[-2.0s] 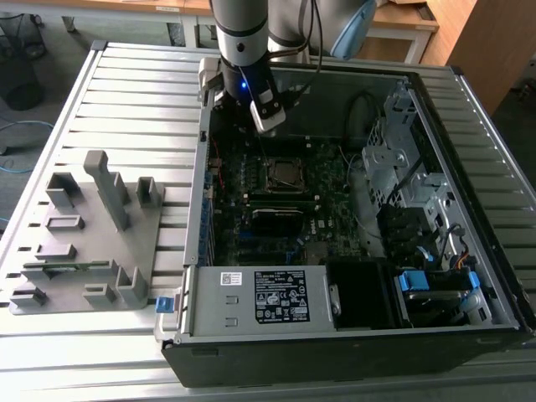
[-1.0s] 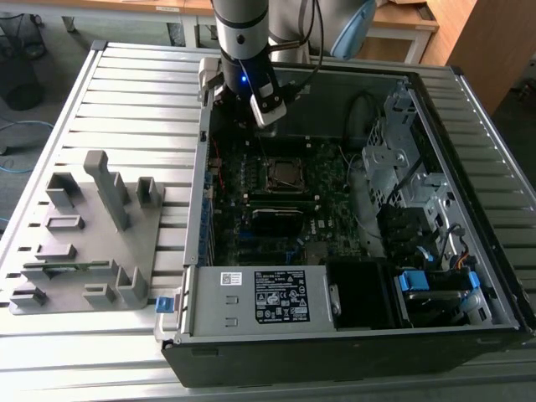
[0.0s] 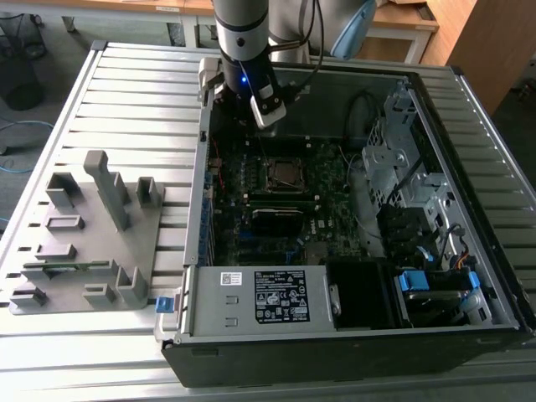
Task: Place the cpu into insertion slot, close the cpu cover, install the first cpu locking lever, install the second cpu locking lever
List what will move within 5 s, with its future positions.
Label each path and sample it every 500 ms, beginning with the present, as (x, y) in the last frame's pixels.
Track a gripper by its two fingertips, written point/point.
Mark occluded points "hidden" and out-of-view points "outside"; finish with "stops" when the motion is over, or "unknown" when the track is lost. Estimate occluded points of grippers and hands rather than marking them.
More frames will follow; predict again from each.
metal cpu locking lever: (262, 147) (263, 147) (264, 147) (267, 146) (270, 146) (273, 146) (279, 148) stops
black robot gripper: (250, 131)/(255, 130) (254, 132)/(259, 131) (258, 133)/(263, 131) (263, 134)/(268, 132) (267, 134)/(272, 132) (271, 135)/(276, 133) (271, 135)/(276, 133) (273, 136)/(278, 134) (277, 137)/(282, 135) (283, 139)/(288, 137) (287, 140)/(292, 139)

